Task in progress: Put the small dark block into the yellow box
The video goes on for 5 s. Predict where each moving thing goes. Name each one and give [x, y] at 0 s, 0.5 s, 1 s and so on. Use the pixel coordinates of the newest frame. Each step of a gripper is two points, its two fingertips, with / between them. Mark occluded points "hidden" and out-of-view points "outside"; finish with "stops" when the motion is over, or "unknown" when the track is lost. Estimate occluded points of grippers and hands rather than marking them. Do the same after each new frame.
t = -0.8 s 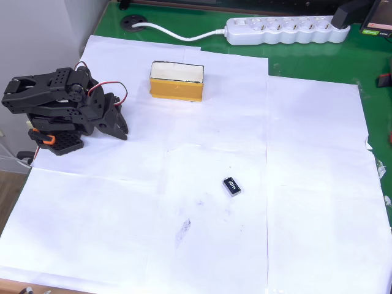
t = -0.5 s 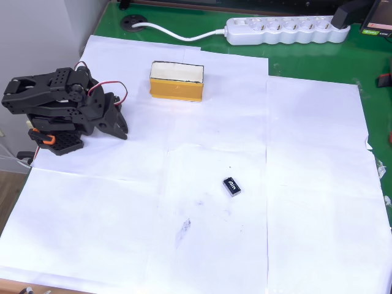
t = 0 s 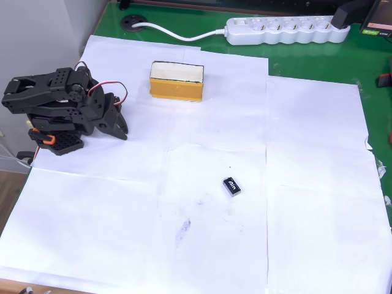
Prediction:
small dark block: [232, 187] [232, 187] [232, 187] [232, 187] [232, 187] [232, 187] [232, 187] [232, 187] [232, 186] [234, 176] [215, 110]
black robot gripper: [127, 140]/[127, 134] [124, 141]/[126, 134] [170, 135]/[180, 123] [208, 138]/[227, 120] [219, 171]/[247, 144] [224, 185]/[251, 158] [224, 194]/[246, 174] [226, 192]/[242, 178] [228, 192]/[238, 182] [229, 181]/[238, 173] [212, 116]/[220, 107]

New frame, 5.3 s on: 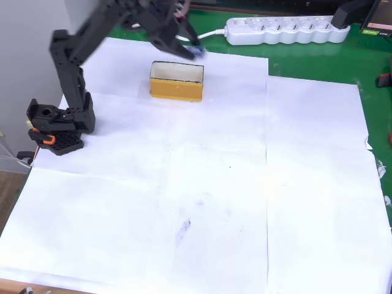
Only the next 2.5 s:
small dark block: [195, 52] [179, 53] [178, 60] hidden hidden hidden
black robot gripper: [194, 59]/[200, 47] [178, 61]/[180, 49] [178, 67]/[179, 57] [168, 83]/[169, 72] [152, 109]/[153, 97] [137, 135]/[138, 123]

